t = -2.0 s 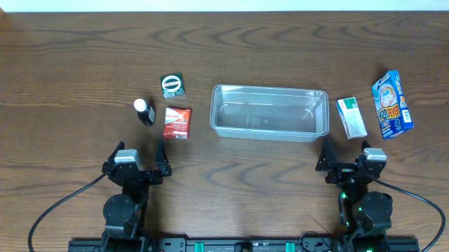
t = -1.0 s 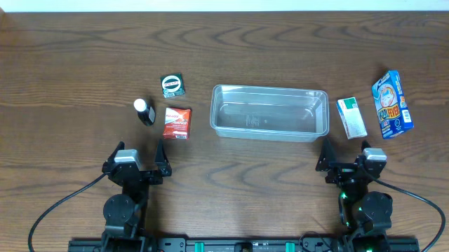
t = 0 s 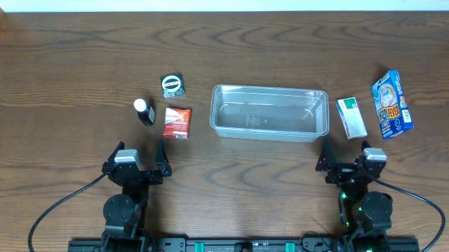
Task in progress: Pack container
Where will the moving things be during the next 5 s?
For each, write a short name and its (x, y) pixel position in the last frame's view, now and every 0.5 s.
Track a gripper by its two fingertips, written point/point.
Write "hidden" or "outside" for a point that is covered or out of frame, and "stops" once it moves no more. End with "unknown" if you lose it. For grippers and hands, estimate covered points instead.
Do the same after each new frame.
blue Kool Fever box: (392, 104) (392, 104) (392, 104) (392, 104) (392, 104) (392, 104) (392, 104) (392, 104) (391, 105) (386, 99) (362, 68)
robot's right gripper: (326, 139)/(361, 142) (326, 139)/(361, 142) (329, 136)/(366, 139) (366, 110)/(410, 120) (406, 76)/(447, 88) (411, 79)/outside (389, 94)/(418, 98) (389, 100)/(404, 102) (395, 101)/(401, 101) (397, 101)/(400, 102) (388, 57)/(388, 57)

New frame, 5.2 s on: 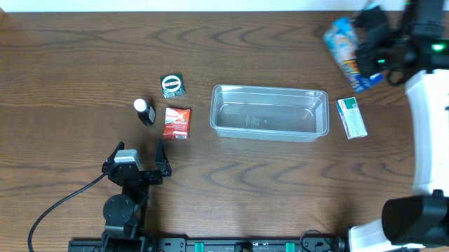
blue Kool Fever box: (353, 55) (310, 70) (289, 86) (287, 97) (285, 104) (287, 107) (291, 108) (291, 111) (289, 119) (288, 123) (288, 125)
robot's right gripper: (354, 53)/(354, 53) (296, 69)/(296, 69) (289, 84)/(289, 84) (285, 93)/(285, 93) (286, 98)/(286, 98) (286, 103)/(286, 103) (290, 108)/(292, 98) (292, 113)/(294, 104) (283, 132)/(284, 121) (277, 126)/(279, 115) (305, 97)/(323, 86)

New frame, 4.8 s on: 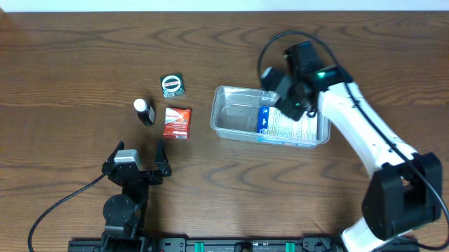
white and green box: hidden (351, 118) (351, 118) (351, 118) (351, 118) (352, 115) (359, 76) (308, 92) (291, 110) (294, 117) (295, 120)
robot's right gripper: (283, 108)/(291, 97) (339, 93)/(367, 85) (337, 101)/(370, 95) (335, 119)/(363, 116) (343, 125)/(358, 124) (347, 121)/(358, 120) (355, 77)/(367, 75) (298, 95)/(307, 85) (293, 119)/(300, 106) (297, 124)/(303, 110) (297, 120)/(304, 104)

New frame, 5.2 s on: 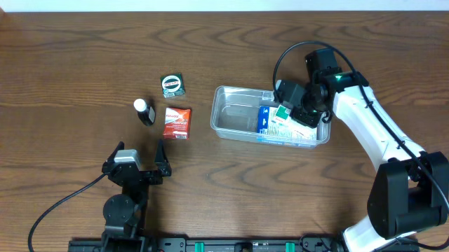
robot's right gripper: (293, 117)/(298, 108) (283, 119)/(283, 119) (284, 128)/(284, 128) (287, 133)/(287, 133) (294, 131)/(294, 131) (299, 130)/(300, 129) (293, 133)/(293, 133) (272, 111)/(272, 111) (258, 109)/(258, 109) (267, 112)/(267, 112) (275, 112)/(275, 112)

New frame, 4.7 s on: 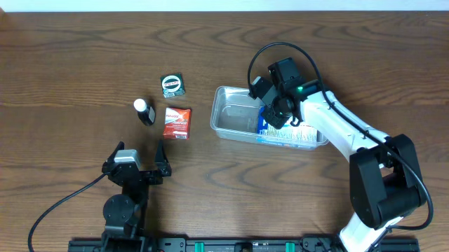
blue Kool Fever box: (288, 127) (290, 127) (291, 127) (291, 127) (291, 127) (291, 127) (291, 127) (292, 122) (292, 118) stops
white and green box: (297, 118) (302, 119) (304, 120) (304, 120) (304, 120) (304, 120) (304, 120) (304, 115) (304, 111) stops
robot's right gripper: (270, 112)/(270, 112) (277, 112)/(277, 112) (273, 110)/(273, 110) (274, 109)/(274, 109) (292, 125)/(292, 125) (299, 151)/(299, 151) (308, 153)/(308, 153) (313, 148)/(313, 148) (311, 145)/(311, 145) (307, 111)/(310, 111) (392, 86)/(412, 93)

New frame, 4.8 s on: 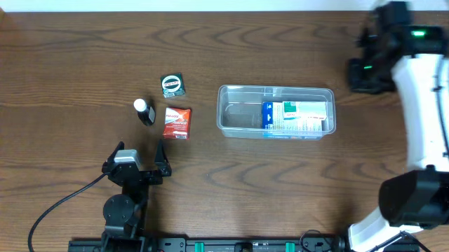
robot's left gripper: (124, 143)/(160, 141) (124, 143)/(160, 141) (124, 143)/(160, 141) (124, 143)/(160, 141) (132, 141)/(168, 142) (144, 118)/(179, 119) (175, 114)/(204, 116) (168, 118)/(199, 119) (151, 105)/(186, 106) (141, 101)/(177, 101) (156, 116)/(188, 117)
robot's right gripper: (356, 88)/(363, 89) (413, 84)/outside stops

